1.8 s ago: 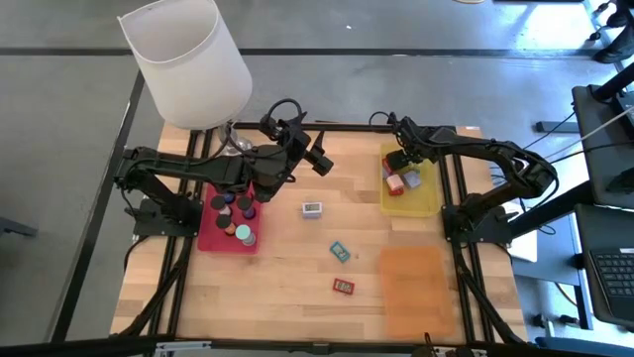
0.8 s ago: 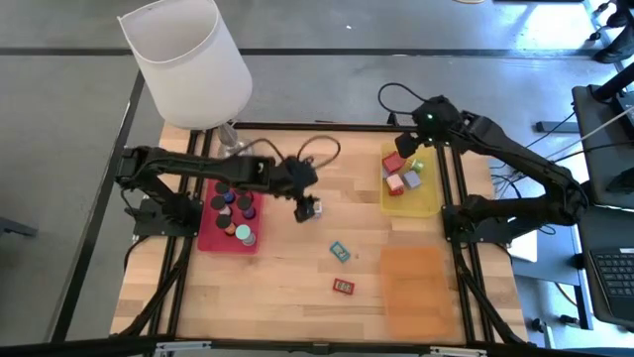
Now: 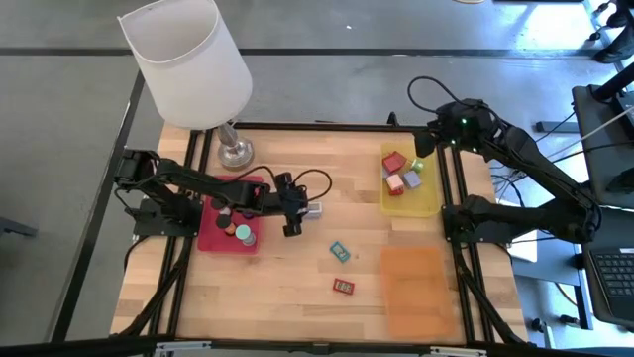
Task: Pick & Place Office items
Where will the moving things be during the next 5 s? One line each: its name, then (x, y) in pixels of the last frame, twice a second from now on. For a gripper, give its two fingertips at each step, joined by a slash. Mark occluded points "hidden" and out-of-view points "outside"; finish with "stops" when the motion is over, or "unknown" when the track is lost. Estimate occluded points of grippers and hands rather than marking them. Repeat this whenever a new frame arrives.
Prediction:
robot's left gripper: (305, 196)/(307, 212) (304, 194)/(307, 210) (317, 204)/(318, 220) (320, 206)/(319, 221) (317, 204)/(317, 219) (317, 202)/(317, 217) (314, 201)/(314, 214) (312, 202)/(314, 215) stops

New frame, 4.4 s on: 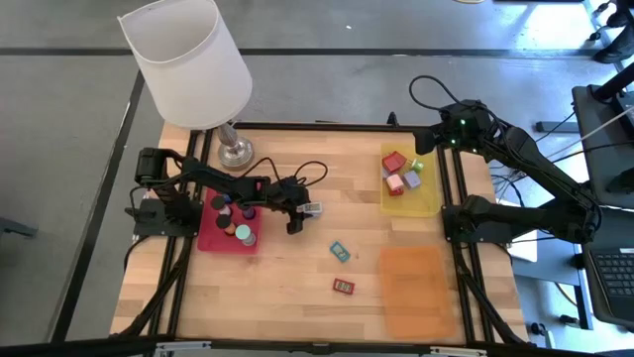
white eraser: (311, 208) (313, 204) (317, 195) (332, 170) (347, 145) (350, 139) (349, 138) (349, 138) (354, 135) (380, 153) (426, 207)
robot's left gripper: (310, 203)/(312, 216) (310, 205)/(311, 214) (315, 196)/(318, 205) (339, 161)/(342, 171) (346, 138)/(351, 148) (348, 134)/(353, 145) (348, 133)/(353, 144) (348, 133)/(353, 144) (349, 131)/(355, 146) (337, 130)/(349, 143) (327, 142)/(338, 153)
robot's right gripper: (414, 133)/(429, 129) (414, 133)/(429, 129) (411, 134)/(425, 131) (395, 144)/(405, 145) (368, 141)/(375, 139) (354, 135)/(360, 131) (348, 137)/(353, 134) (349, 136)/(352, 134) (350, 136)/(351, 135) (375, 145)/(376, 144) (429, 210)/(432, 208)

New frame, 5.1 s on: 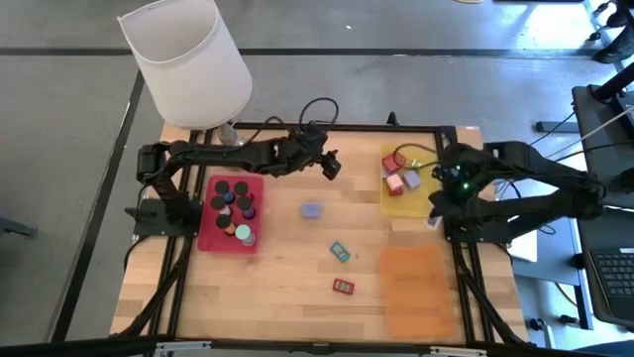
white eraser: (435, 218) (426, 258) (420, 280) (420, 280) (417, 283) stops
purple block: (311, 210) (311, 210) (311, 210) (311, 210) (311, 210) (311, 210) (311, 210) (311, 210) (312, 210) (322, 189) (333, 167)
robot's left gripper: (326, 141)/(337, 151) (320, 140)/(331, 150) (316, 144)/(326, 154) (316, 144)/(327, 154) (321, 163)/(326, 176) (308, 191)/(306, 206) (315, 202)/(313, 217) (308, 202)/(309, 216) (311, 206)/(312, 219) (326, 182)/(329, 196) (335, 154)/(339, 168)
robot's right gripper: (431, 216)/(434, 215) (424, 262)/(426, 260) (419, 281)/(420, 278) (416, 279)/(417, 276) (418, 286)/(422, 277) (420, 280)/(424, 264) (423, 270)/(427, 253) (421, 268)/(425, 251) (421, 269)/(425, 251) (430, 269)/(434, 253) (399, 215)/(408, 201)

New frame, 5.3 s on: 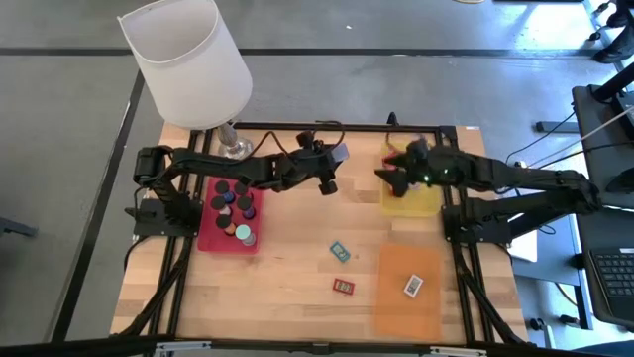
purple block: (339, 154) (341, 153) (342, 151) (345, 151) (360, 158) (374, 165) (388, 169) (400, 172) (407, 174) stops
robot's left gripper: (335, 146)/(341, 160) (340, 145)/(347, 159) (340, 145)/(347, 159) (341, 145)/(347, 159) (341, 145)/(347, 160) (341, 147)/(350, 163) (339, 146)/(349, 161) (339, 146)/(349, 161) (339, 146)/(349, 161) (339, 146)/(349, 161) (340, 174)/(344, 191)
robot's right gripper: (376, 172)/(386, 162) (356, 159)/(363, 155) (342, 152)/(350, 149) (341, 152)/(346, 150) (342, 151)/(344, 151) (357, 151)/(360, 150) (405, 192)/(409, 189) (413, 187)/(418, 182) (407, 184)/(412, 180) (402, 183)/(410, 175) (412, 154)/(422, 142)

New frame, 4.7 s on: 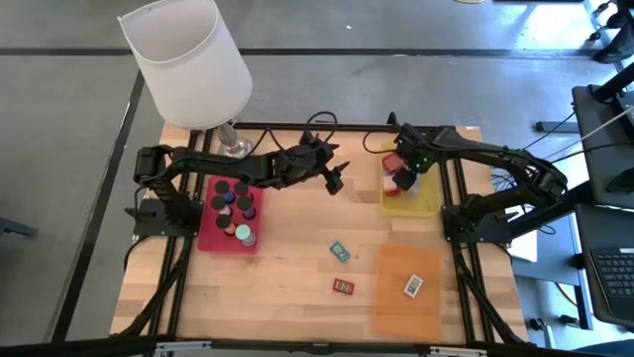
teal eraser: (340, 252) (340, 252) (340, 252) (340, 252) (340, 251) (341, 230) (348, 167) (348, 147) (348, 127) stops
robot's left gripper: (339, 147)/(349, 162) (338, 204)/(335, 221) (338, 233)/(329, 247) (342, 244)/(332, 257) (341, 247)/(333, 258) (342, 232)/(338, 241) (343, 152)/(347, 163) (343, 128)/(350, 138) stops
robot's right gripper: (405, 177)/(414, 167) (410, 146)/(421, 133) (416, 145)/(428, 132) (424, 151)/(435, 138) (424, 150)/(435, 138) (420, 154)/(430, 142) (393, 148)/(397, 138) (376, 125)/(379, 117) (352, 128)/(355, 119) (346, 128)/(349, 123) (347, 128)/(348, 127)

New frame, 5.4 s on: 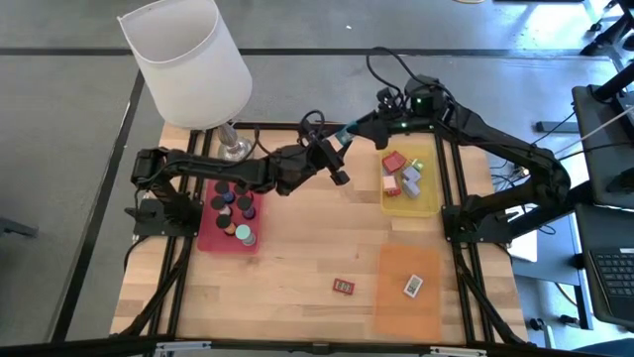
teal eraser: (347, 133) (366, 139) (390, 192) (415, 246) (413, 285) (404, 294) (398, 293) (394, 295) stops
robot's left gripper: (343, 128)/(351, 139) (342, 142)/(351, 156) (331, 147)/(340, 162) (322, 140)/(331, 154) (313, 137)/(322, 150) (313, 138)/(321, 152) (313, 140)/(322, 153) (317, 148)/(325, 162) (331, 192)/(334, 208) (337, 247)/(333, 264) (331, 260)/(330, 278)
robot's right gripper: (348, 129)/(349, 128) (365, 136)/(366, 134) (400, 192)/(403, 190) (416, 238)/(419, 235) (400, 297)/(401, 294) (401, 294)/(402, 291) (393, 293)/(396, 284) (413, 315)/(416, 303) (415, 316)/(414, 304) (410, 311)/(410, 298) (364, 269)/(365, 252)

